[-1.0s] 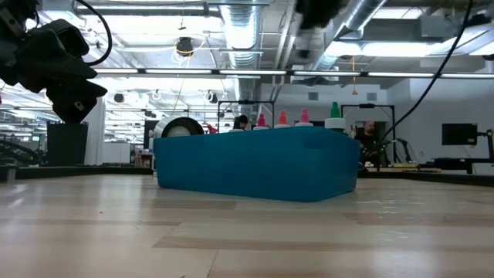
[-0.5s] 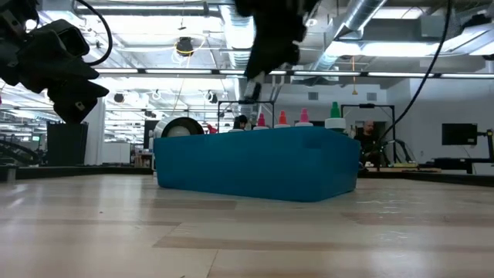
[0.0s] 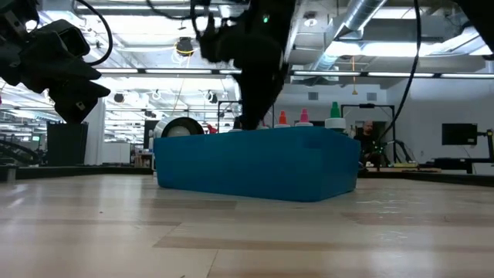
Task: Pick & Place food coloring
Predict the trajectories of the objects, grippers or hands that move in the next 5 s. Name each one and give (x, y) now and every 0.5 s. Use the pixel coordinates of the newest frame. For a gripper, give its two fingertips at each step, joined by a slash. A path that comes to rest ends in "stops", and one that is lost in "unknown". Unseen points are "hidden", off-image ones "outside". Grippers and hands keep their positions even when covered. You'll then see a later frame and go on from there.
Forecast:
robot's left gripper: (107, 94)/(99, 80) (107, 94)/(98, 80) (107, 94)/(98, 80) (107, 94)/(98, 80) (107, 94)/(98, 80) (106, 93)/(98, 78) (94, 62)/(77, 44) (80, 9)/outside (93, 11)/outside (111, 31)/(95, 16) (111, 26)/(95, 11)
robot's right gripper: (251, 131)/(252, 131) (256, 163)/(258, 161) (259, 171)/(260, 169) (258, 172)/(261, 167) (245, 74)/(251, 73) (257, 62)/(261, 60) (286, 73)/(289, 71) (343, 65)/(342, 69) (380, 58)/(380, 65) (396, 64)/(396, 73) (402, 47)/(399, 59)

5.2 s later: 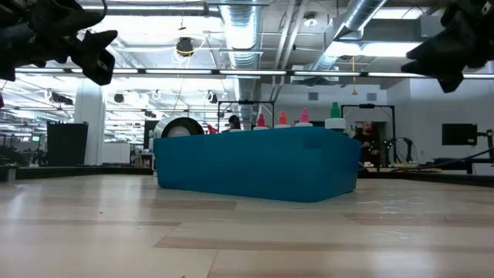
robot's left gripper: (116, 31)/(101, 17) (137, 71)/(133, 62) (136, 57)/(131, 48) (135, 45)/(129, 34) (135, 64)/(129, 55) (131, 88)/(126, 80) (130, 93)/(125, 86) stops
robot's right gripper: (405, 58)/(401, 69) (401, 84)/(401, 90) (399, 93)/(401, 100) (402, 84)/(403, 92) stops

